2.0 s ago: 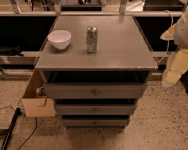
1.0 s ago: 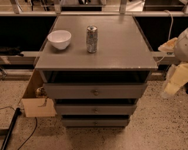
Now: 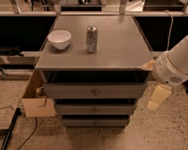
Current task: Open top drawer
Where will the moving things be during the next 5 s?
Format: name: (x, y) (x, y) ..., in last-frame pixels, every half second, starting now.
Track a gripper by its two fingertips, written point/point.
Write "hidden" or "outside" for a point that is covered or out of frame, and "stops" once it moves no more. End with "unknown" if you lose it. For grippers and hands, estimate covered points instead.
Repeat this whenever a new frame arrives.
robot gripper: (141, 67)/(149, 110) (141, 68)/(149, 111) (133, 74)/(140, 116) (126, 80)/(131, 119) (125, 80)/(129, 117) (125, 80)/(126, 115) (124, 80)/(124, 115) (122, 81)/(122, 115) (120, 81)/(120, 115) (117, 82)/(117, 115) (116, 81)/(115, 113)

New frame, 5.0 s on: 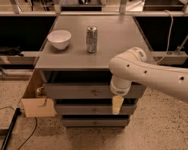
gray top drawer: (95, 85) (95, 85) (95, 85) (95, 85) (95, 85) (95, 86) (95, 87) (95, 89) (95, 91) stops
robot gripper: (116, 81)/(115, 113) (115, 80)/(115, 112) (115, 79)/(115, 109) (115, 81)/(115, 107) (115, 87)/(115, 101) (116, 91)/(115, 96) (116, 91)/(116, 95) (117, 94)/(117, 100) (118, 96)/(118, 105) (118, 92)/(118, 111) (118, 97)/(119, 108)

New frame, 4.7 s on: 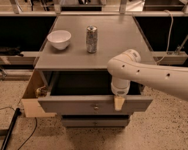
gray top drawer: (95, 92) (95, 93) (95, 95) (95, 96) (95, 96) (95, 96) (95, 97) (95, 97) (96, 98) (96, 100) (96, 102)
robot gripper: (117, 93)/(118, 110) (119, 99)/(119, 107) (119, 103)/(120, 111) (120, 105)/(120, 112) (120, 105)/(120, 113) (119, 104)/(120, 117) (119, 99)/(120, 123) (119, 99)/(120, 122) (120, 107)/(121, 121) (123, 113)/(123, 123) (125, 118)/(125, 126)

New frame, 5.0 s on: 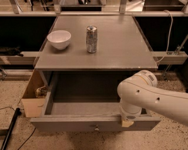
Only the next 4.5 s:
gray top drawer: (96, 102) (96, 102) (96, 102) (96, 102) (96, 103) (96, 105) (96, 107) stops
robot gripper: (125, 118)/(125, 126) (125, 118)/(125, 126) (126, 116)/(126, 131) (126, 112)/(127, 134) (127, 118)/(128, 133) (129, 126)/(130, 132) (132, 131)/(132, 137) (132, 131)/(132, 139) (132, 129)/(133, 145) (132, 128)/(133, 149)

